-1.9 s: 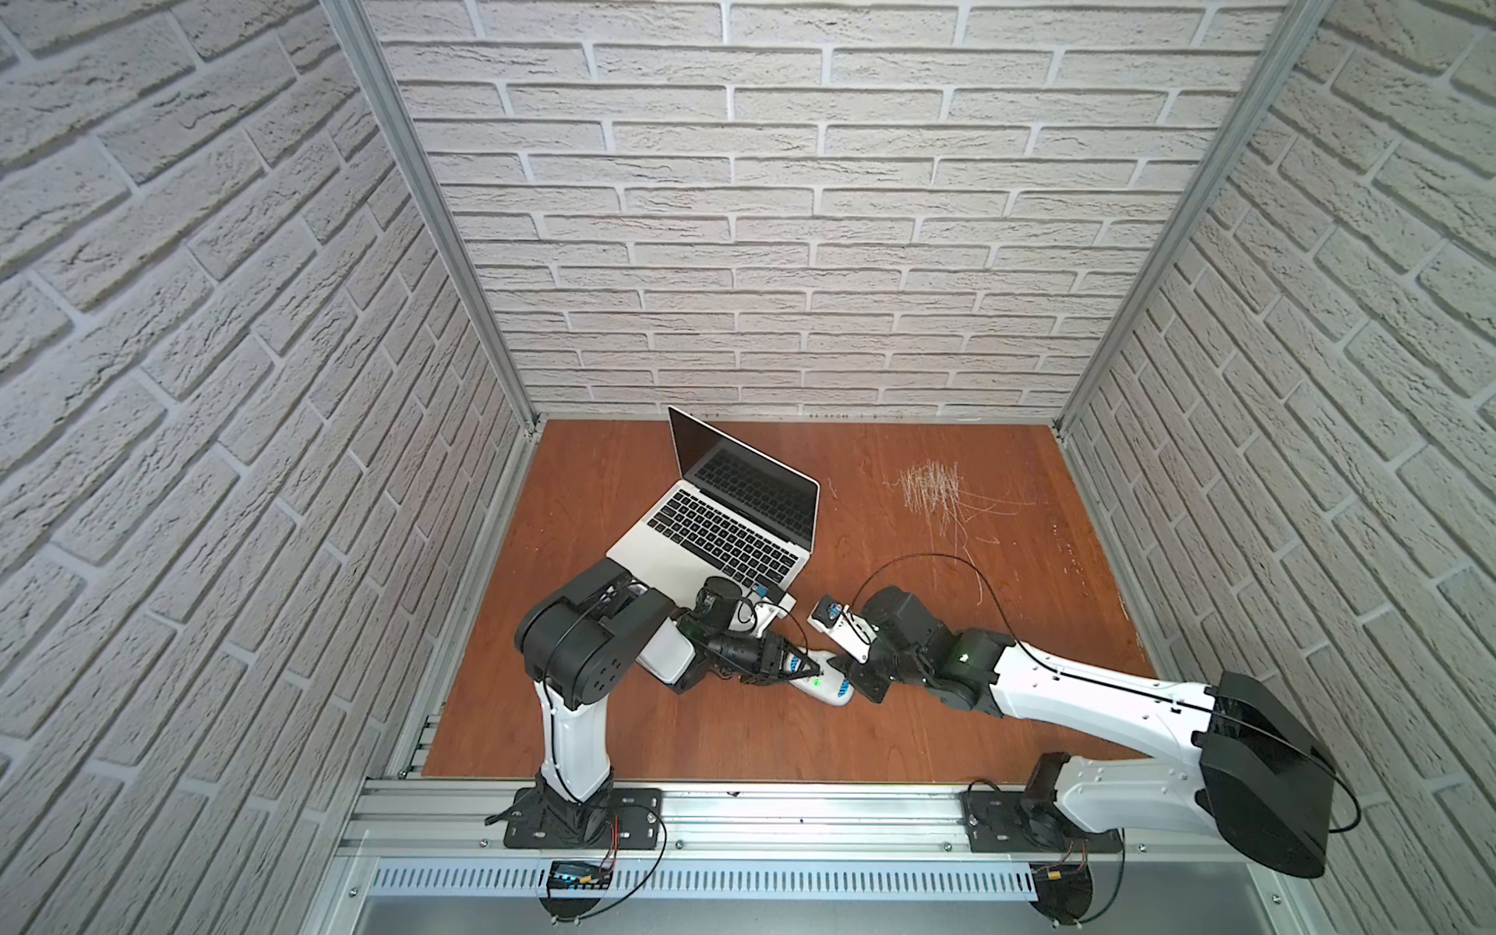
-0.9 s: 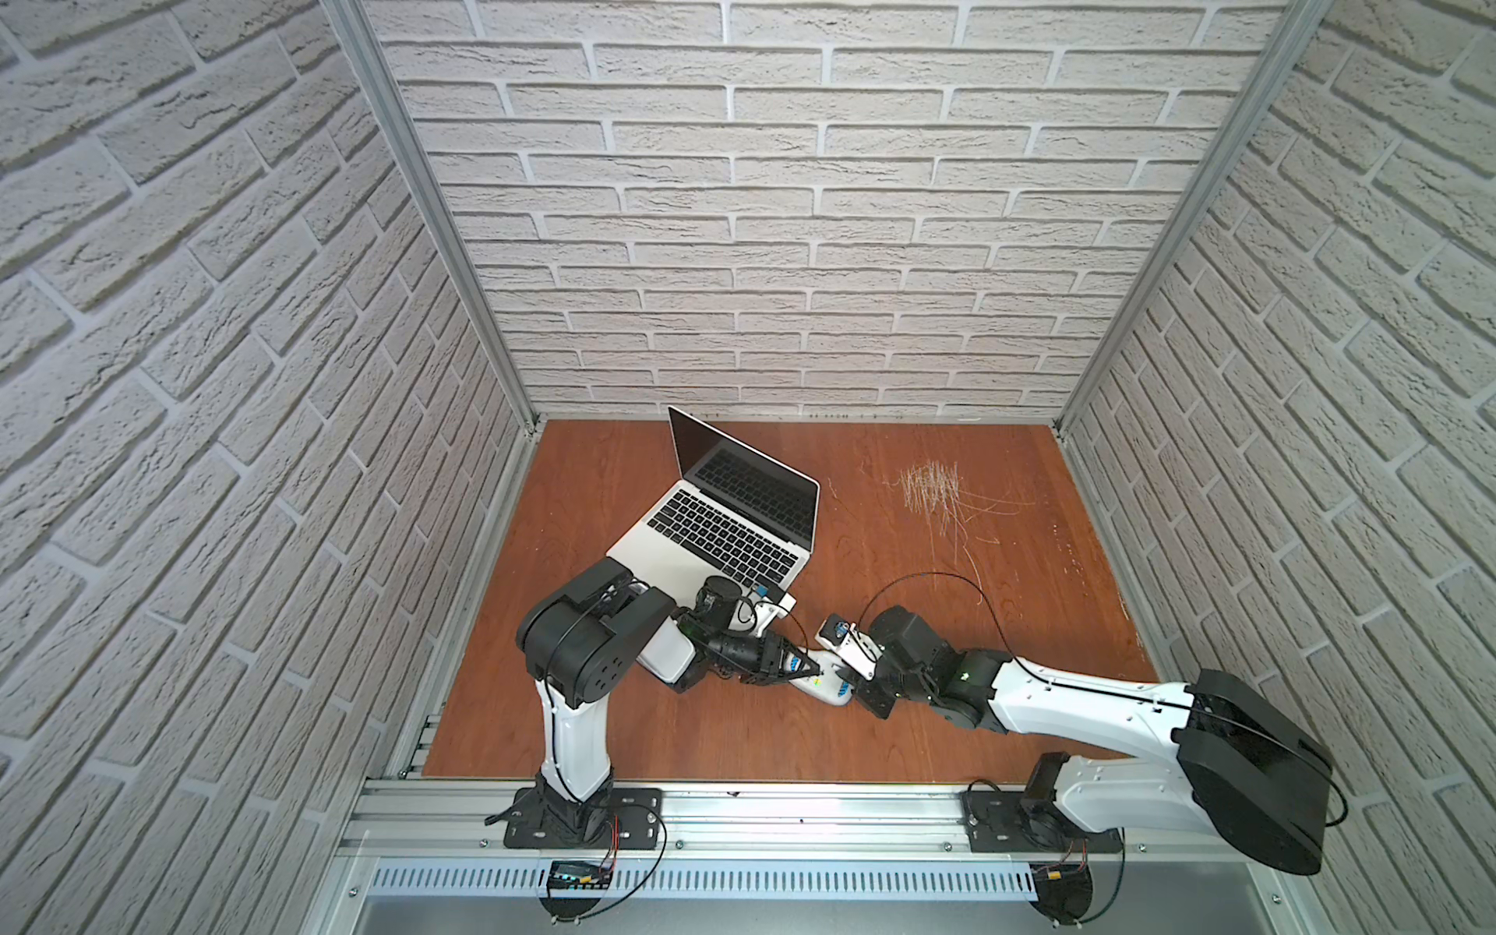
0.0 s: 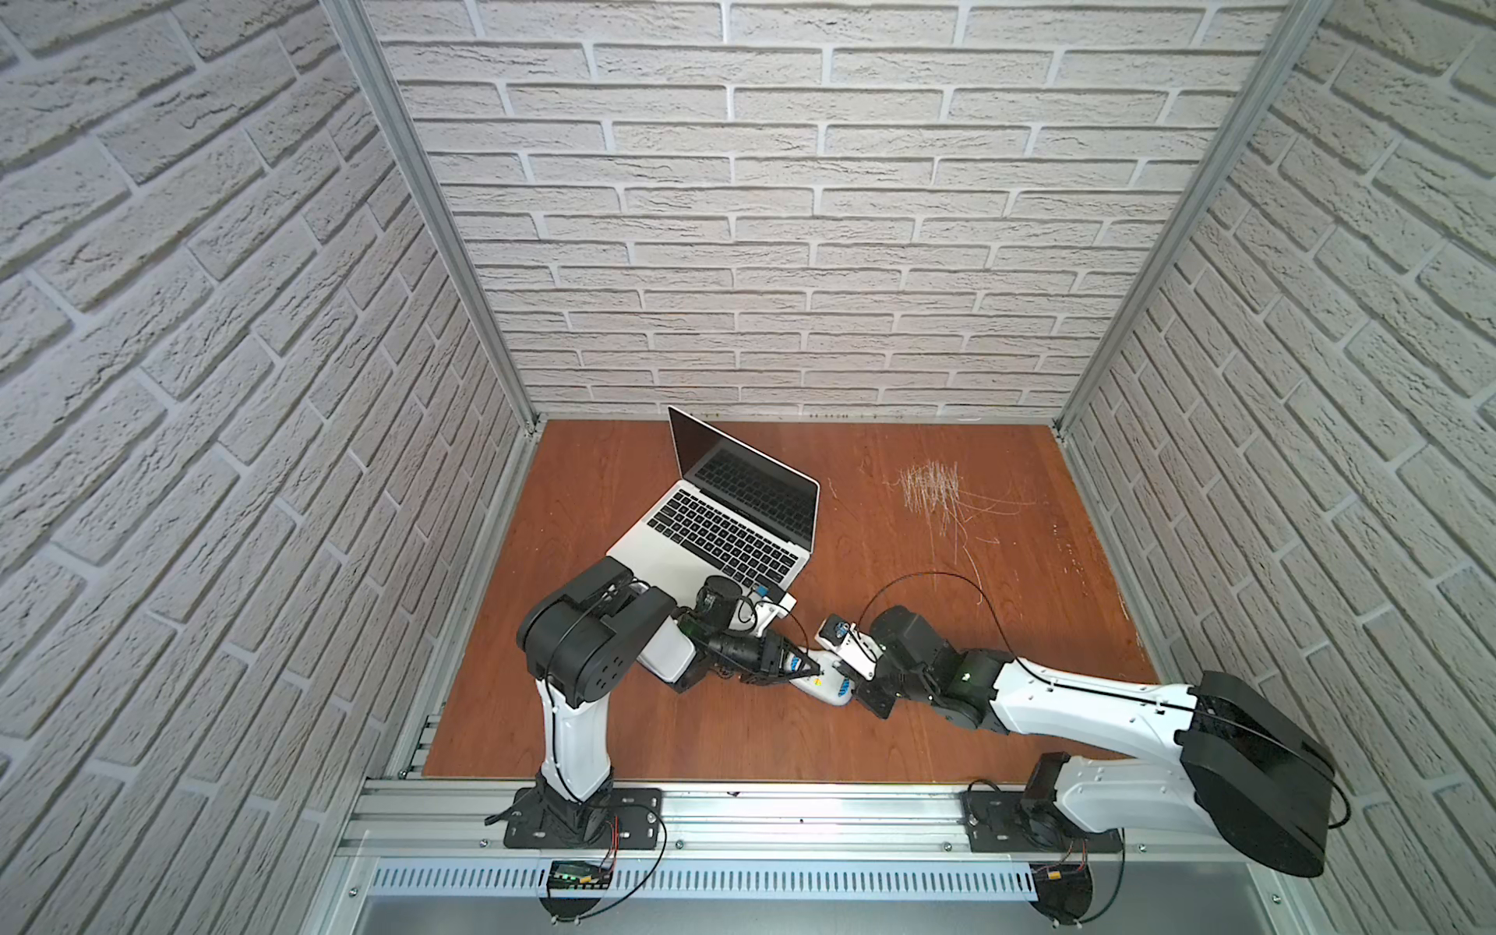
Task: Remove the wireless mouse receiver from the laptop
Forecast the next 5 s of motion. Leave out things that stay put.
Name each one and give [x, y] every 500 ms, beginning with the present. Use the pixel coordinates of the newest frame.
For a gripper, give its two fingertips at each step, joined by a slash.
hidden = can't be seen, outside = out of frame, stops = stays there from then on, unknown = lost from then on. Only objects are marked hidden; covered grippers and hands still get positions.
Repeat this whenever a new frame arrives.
white wireless mouse: [820, 678] [820, 678] [820, 678] [820, 678] [820, 678] [820, 678] [820, 678] [820, 678] [818, 666] [814, 641] [813, 631]
robot's left gripper: [809, 678]/[816, 675] [809, 678]/[816, 675] [809, 677]/[816, 674] [809, 677]/[816, 675] [809, 677]/[816, 675] [809, 677]/[816, 674] [809, 677]/[816, 674] [809, 677]/[816, 674] [804, 674]/[812, 671] [802, 639]/[811, 637] [800, 627]/[808, 625]
robot's right gripper: [839, 672]/[841, 668] [839, 671]/[841, 668] [840, 670]/[842, 666] [836, 677]/[846, 657] [848, 646]/[858, 633] [842, 668]/[850, 660] [839, 669]/[848, 660] [836, 660]/[845, 652] [835, 643]/[860, 628] [850, 639]/[877, 631] [837, 618]/[852, 620]

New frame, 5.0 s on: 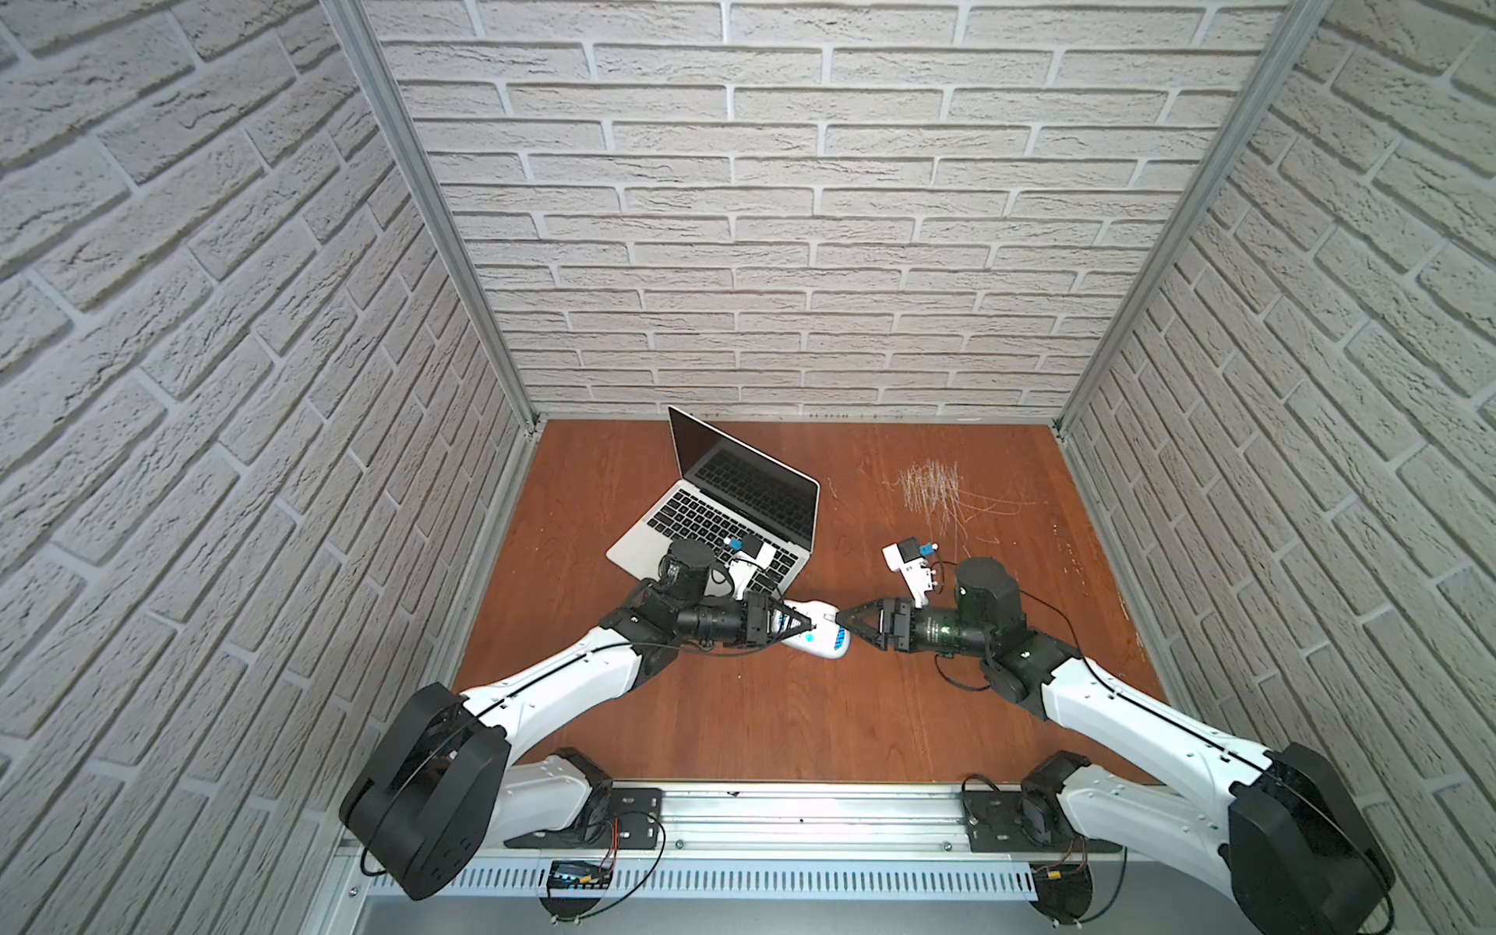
white wireless mouse: [813, 631] [813, 629] [813, 626] [815, 626] [816, 624] [816, 622] [822, 615] [846, 598] hidden [849, 624] [849, 624]
robot's left gripper: [800, 627]/[808, 625] [800, 626]/[809, 624] [801, 625]/[809, 624] [801, 624]/[809, 622] [804, 624]/[812, 622] [805, 624]/[813, 622] [794, 621]/[816, 617] [692, 625]/[737, 602] [632, 643]/[680, 609] stops
robot's right gripper: [837, 618]/[852, 620] [833, 613]/[842, 617] [831, 614]/[839, 618] [830, 613]/[840, 617] [826, 615]/[834, 619] [820, 623]/[825, 626] [823, 614]/[828, 615] [846, 598]/[861, 592] [844, 604]/[855, 589] [834, 625]/[843, 604] [814, 660]/[829, 626]

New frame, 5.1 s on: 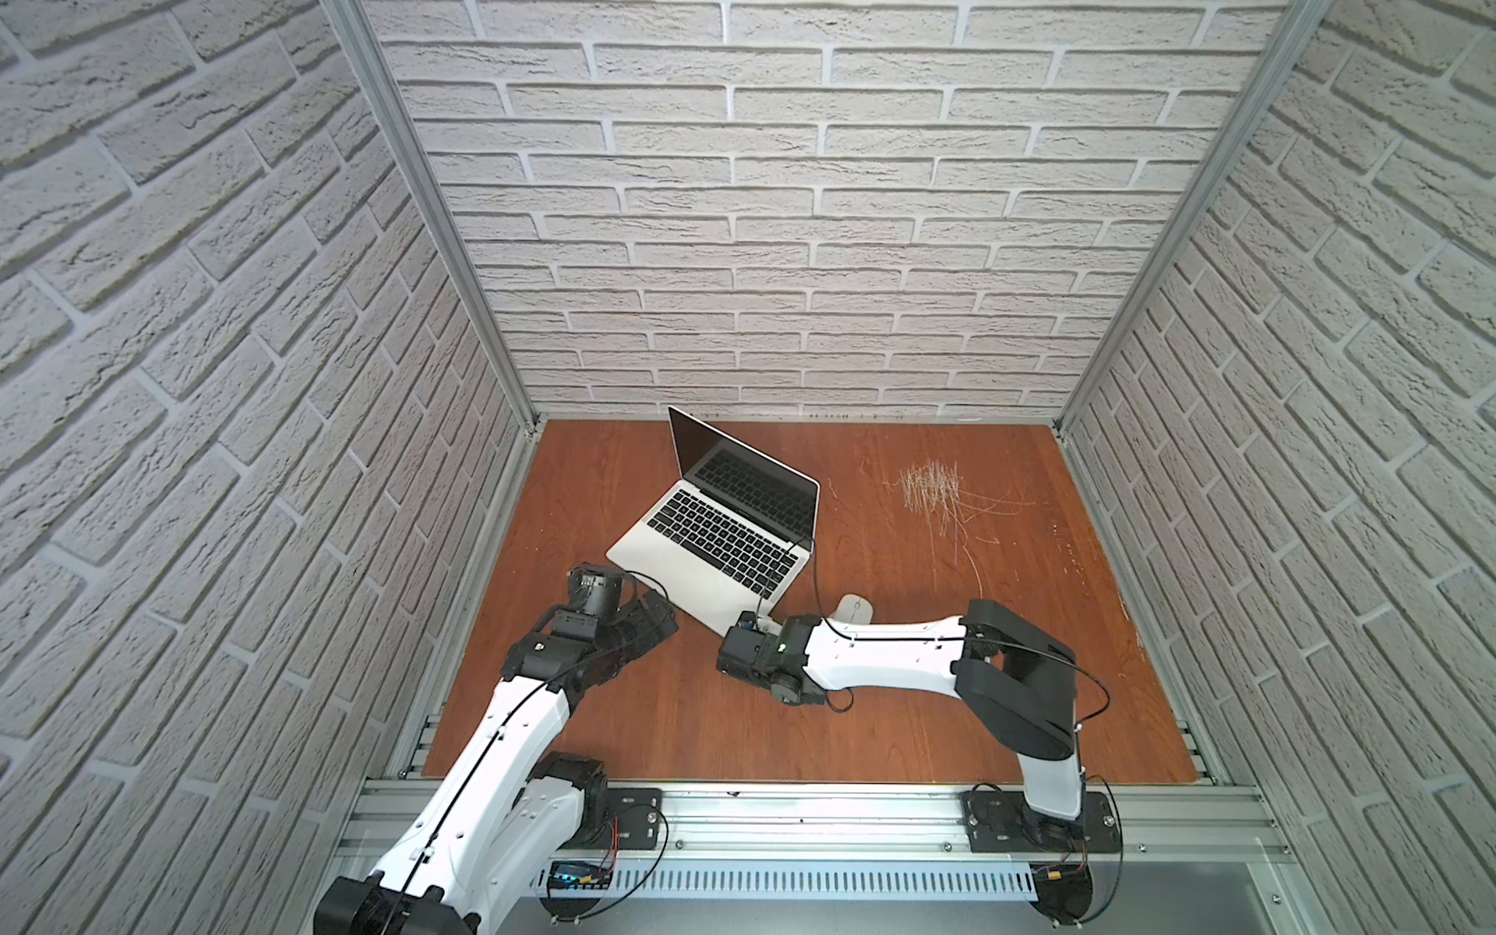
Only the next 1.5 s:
robot's left gripper: [622, 647]/[671, 612] [573, 593]/[634, 569] [543, 602]/[603, 584] [563, 567]/[617, 554]
robot's right gripper: [808, 663]/[826, 629] [889, 552]/[932, 542] [998, 564]/[1042, 574] [984, 551]/[1024, 559]

